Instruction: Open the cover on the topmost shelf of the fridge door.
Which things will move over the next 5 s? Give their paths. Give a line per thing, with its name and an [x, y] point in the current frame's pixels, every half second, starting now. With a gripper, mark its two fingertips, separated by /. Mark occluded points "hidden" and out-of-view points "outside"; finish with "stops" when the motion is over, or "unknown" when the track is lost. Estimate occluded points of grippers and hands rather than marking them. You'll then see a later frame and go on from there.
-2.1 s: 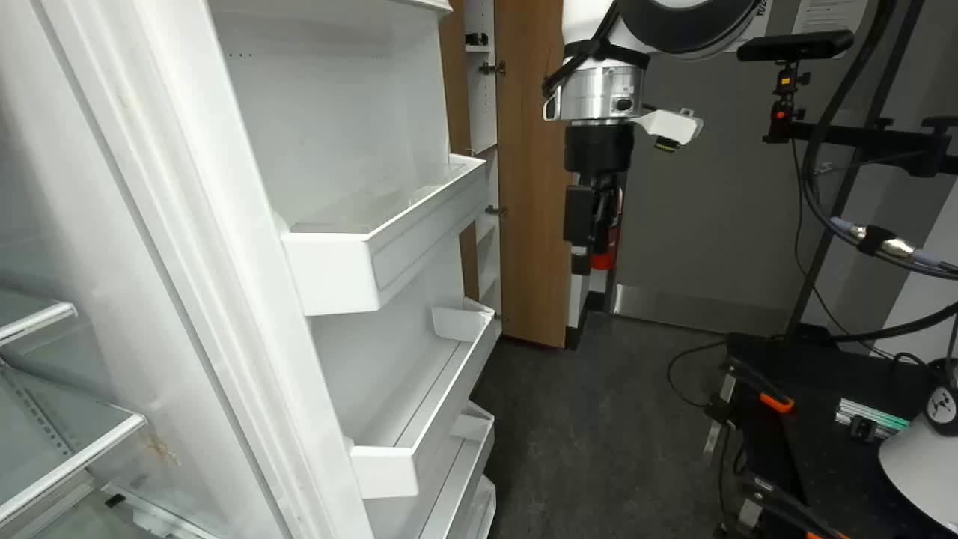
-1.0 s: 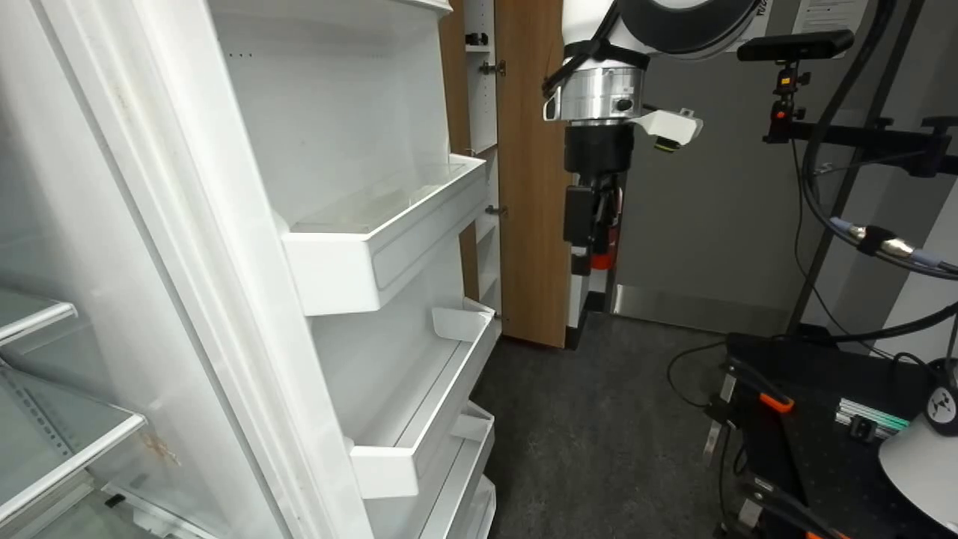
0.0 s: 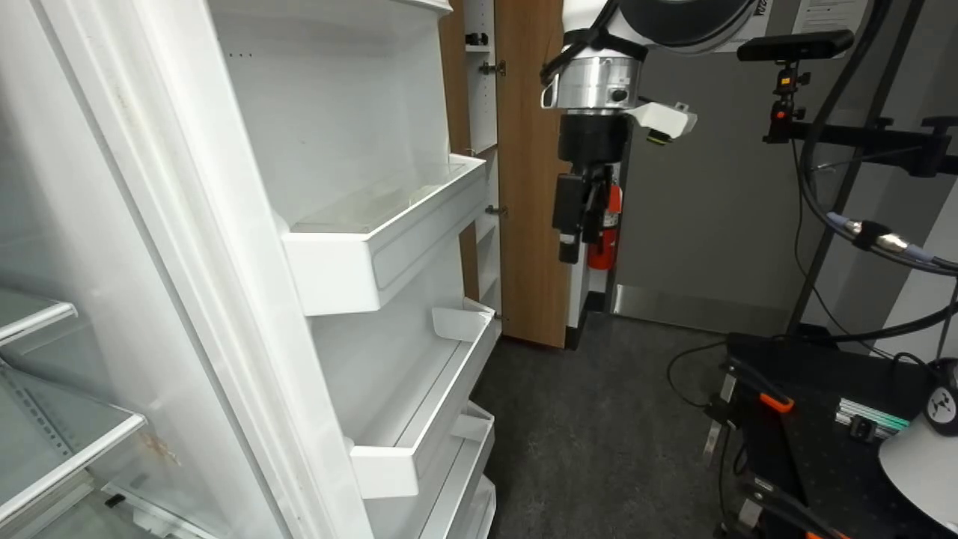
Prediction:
gripper: [589, 241]/[569, 260] [560, 197]/[537, 211] [547, 163]/[523, 172] [547, 164]/[523, 172] [520, 141]/[492, 149] [490, 95]/[457, 99] [466, 50]/[436, 50] [438, 38]/[426, 38] [420, 47]/[420, 47] outside [388, 0]/[388, 0]

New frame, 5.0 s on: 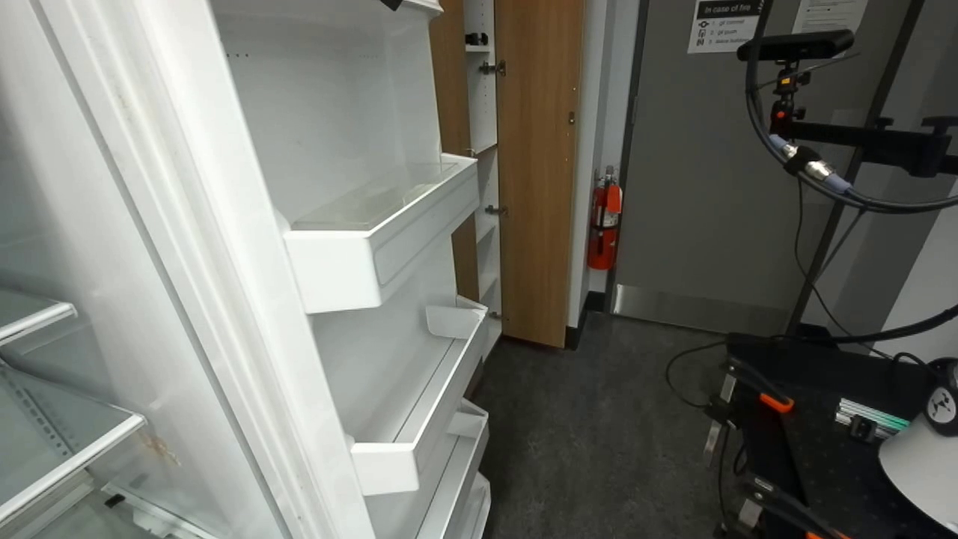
gripper: [388, 0]/[388, 0] outside outside outside [380, 17]/[380, 17] [344, 2]/[344, 2] outside outside outside outside outside

